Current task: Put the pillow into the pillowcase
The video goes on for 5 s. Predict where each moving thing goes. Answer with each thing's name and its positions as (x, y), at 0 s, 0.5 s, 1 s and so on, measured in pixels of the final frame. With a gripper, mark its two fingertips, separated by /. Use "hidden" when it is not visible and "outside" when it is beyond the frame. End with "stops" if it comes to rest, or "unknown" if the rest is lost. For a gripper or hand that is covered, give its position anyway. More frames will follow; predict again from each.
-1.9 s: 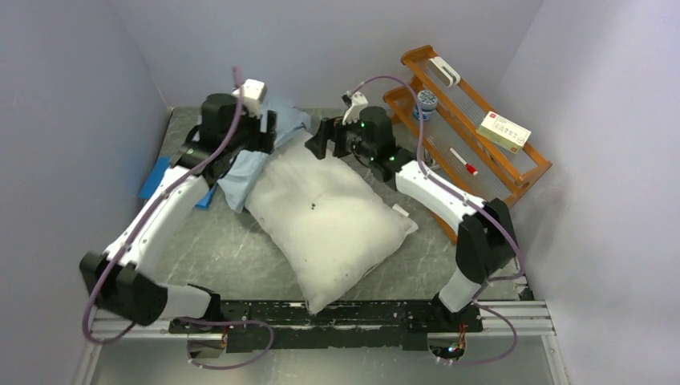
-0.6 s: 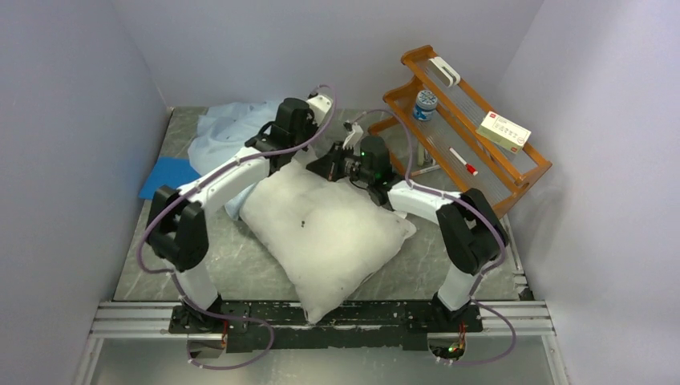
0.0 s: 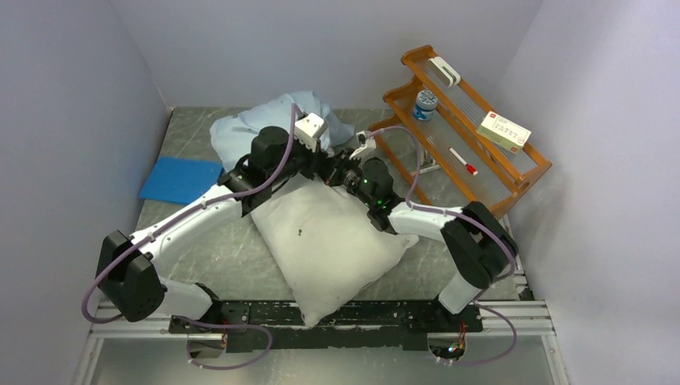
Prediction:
white pillow: (322, 225) (323, 221) (323, 217) (318, 213) (322, 204) (317, 190) (314, 183) (314, 178) (315, 176) (318, 179) (320, 181)
light blue pillowcase: (272, 138) (275, 140) (277, 140) (278, 140) (274, 133) (268, 115) (267, 105) (267, 101) (267, 103) (265, 118) (263, 133)
robot's left gripper: (330, 156)/(330, 156) (295, 131)/(315, 139) (213, 154)/(234, 147) (214, 173)/(231, 164) (209, 157)/(227, 150) (233, 172)/(250, 177) (234, 157)/(253, 162) (246, 155)/(263, 160) (259, 141)/(259, 141) (295, 170)/(296, 170) (307, 188)/(307, 189)
robot's right gripper: (312, 160)/(312, 160) (314, 152)/(335, 152) (278, 180)/(308, 167) (282, 199)/(289, 193) (289, 173)/(289, 173) (304, 141)/(304, 141) (306, 129)/(306, 129) (306, 123)/(306, 123) (308, 122)/(308, 122) (321, 123)/(321, 123) (316, 123)/(316, 123)

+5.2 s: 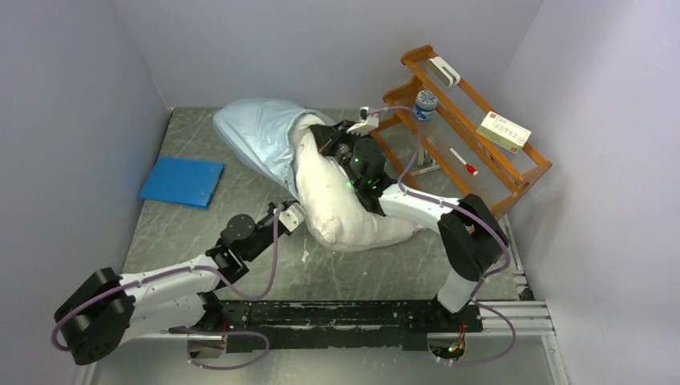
white pillow: (321, 182) (322, 214) (321, 237) (321, 234) (321, 232) (319, 223) (318, 210) (317, 201) (317, 199) (317, 197) (312, 180)
light blue pillowcase: (262, 138) (256, 158) (249, 174) (240, 175) (241, 175) (248, 171) (251, 160) (255, 153) (261, 153) (268, 152) (259, 139)
robot's left gripper: (308, 197)/(308, 198) (304, 211)/(312, 226) (268, 159)/(291, 173) (268, 151)/(289, 163) (287, 164)/(288, 165) (318, 152)/(319, 153) (342, 165)/(342, 165) (288, 147)/(301, 151) (225, 171)/(252, 165) (230, 185)/(252, 181) (232, 182)/(258, 183)
robot's right gripper: (313, 124)/(314, 124) (284, 152)/(292, 147) (308, 155)/(329, 142) (326, 181)/(342, 175) (327, 187)/(332, 185) (317, 180)/(317, 180) (330, 151)/(330, 151) (325, 139)/(348, 139) (293, 192)/(316, 171) (303, 194)/(304, 193) (304, 155)/(304, 155)

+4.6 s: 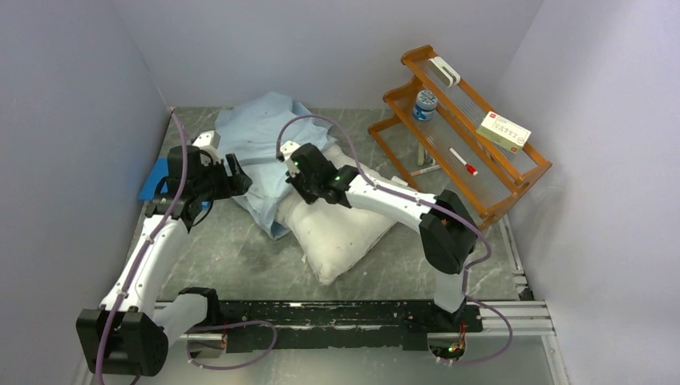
white pillow: (317, 197) (311, 176) (308, 165) (303, 160) (298, 166) (302, 197) (300, 196) (294, 190) (289, 185) (285, 181) (297, 192)
light blue pillowcase: (268, 152) (256, 136) (250, 128) (247, 130) (244, 144) (239, 160) (234, 159) (238, 154) (242, 150) (241, 148) (244, 166)
robot's left gripper: (229, 184)/(251, 181) (238, 187)/(265, 190) (261, 193)/(283, 197) (286, 175)/(286, 176) (291, 197)/(302, 205) (269, 159)/(298, 170) (290, 150)/(315, 164) (293, 145)/(296, 147) (342, 157)/(342, 158) (344, 164)/(344, 164) (325, 169)/(325, 169)
robot's right gripper: (302, 191)/(302, 191) (303, 145)/(304, 145) (295, 137)/(296, 137) (308, 121)/(309, 121) (297, 130)/(297, 130) (306, 154)/(325, 145) (335, 178)/(357, 174) (341, 182)/(363, 177) (336, 184)/(336, 184) (338, 167)/(338, 167) (345, 162)/(345, 162)

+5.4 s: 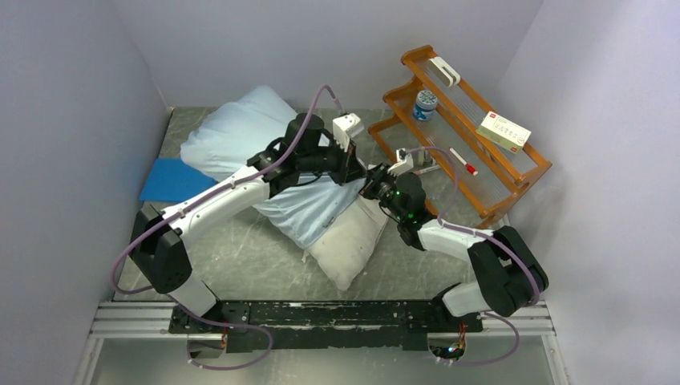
white pillow: (300, 192) (306, 195) (316, 195) (316, 194) (318, 188) (334, 177) (335, 177) (334, 178) (328, 184) (318, 193) (317, 202)
light blue pillowcase: (268, 166) (271, 167) (276, 164) (273, 161) (278, 153) (297, 167) (300, 165) (300, 167) (279, 167) (263, 174) (273, 185)
robot's left gripper: (370, 176)/(370, 176) (330, 167)/(342, 177) (205, 133)/(234, 126) (190, 172)/(206, 152) (191, 177)/(203, 163) (195, 166)/(211, 151) (188, 190)/(201, 164) (217, 172)/(217, 171) (173, 86)/(173, 86) (154, 155)/(155, 152) (171, 140)/(194, 124)
robot's right gripper: (347, 173)/(347, 173) (348, 171)/(349, 171) (343, 144)/(370, 139) (264, 203)/(287, 175) (279, 198)/(279, 198) (337, 171)/(338, 171) (344, 164)/(344, 163) (342, 168)/(343, 168) (327, 185)/(327, 185) (282, 197)/(287, 192) (307, 182)/(330, 165)

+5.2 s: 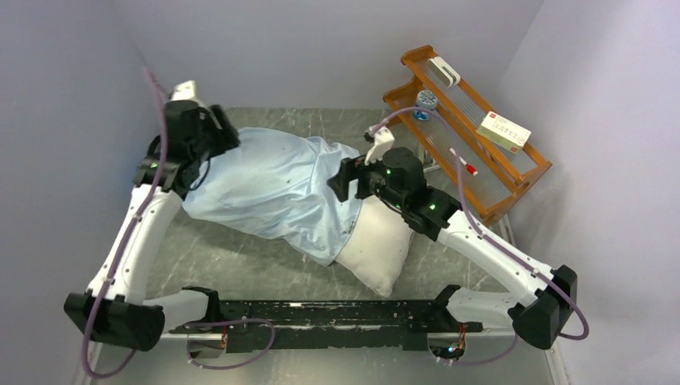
white pillow: (317, 205) (317, 206) (315, 205) (308, 203) (298, 200) (294, 199) (299, 199) (324, 201) (328, 191) (332, 179) (336, 168)
light blue pillowcase: (276, 189) (273, 194) (269, 191) (261, 190) (248, 185) (244, 183) (248, 181) (262, 185) (262, 179) (262, 174) (267, 182)
robot's left gripper: (216, 139)/(238, 132) (349, 143)/(373, 156) (358, 168)/(359, 169) (375, 149)/(376, 150) (351, 158)/(374, 168) (319, 170)/(344, 186) (346, 161)/(346, 162) (345, 138)/(345, 138) (329, 115)/(329, 116) (312, 99)/(313, 99) (286, 84)/(287, 84)
robot's right gripper: (329, 180)/(355, 171) (384, 187)/(411, 195) (374, 209)/(396, 216) (352, 205)/(368, 209) (345, 194)/(363, 199) (365, 200)/(385, 206) (367, 206)/(387, 214) (395, 200)/(413, 220) (431, 180)/(452, 204) (432, 181)/(454, 205) (418, 168)/(442, 188)

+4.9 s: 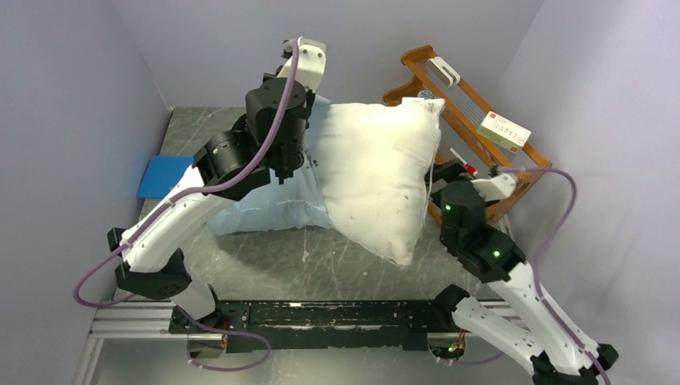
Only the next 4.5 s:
white pillow: (341, 170) (316, 160) (316, 156) (349, 161) (344, 168) (343, 168) (343, 168) (347, 159) (351, 134) (340, 104)
light blue pillowcase: (271, 181) (253, 187) (293, 191) (401, 190) (402, 184) (403, 181) (404, 181) (402, 180) (372, 174) (253, 122)
robot's left gripper: (287, 84)/(288, 84) (278, 84)/(279, 84) (325, 83)/(325, 83) (290, 161)/(290, 161) (289, 154)/(289, 154) (294, 151)/(295, 152) (299, 148)/(299, 148) (302, 144)/(303, 144) (309, 100)/(310, 101) (298, 53)/(299, 53)
robot's right gripper: (433, 164)/(458, 187) (346, 155)/(363, 167) (347, 76)/(360, 83) (295, 121)/(319, 117) (343, 114)/(375, 109) (382, 124)/(412, 123) (376, 147)/(402, 140) (388, 136)/(391, 135) (372, 107)/(372, 107) (348, 52)/(348, 52)

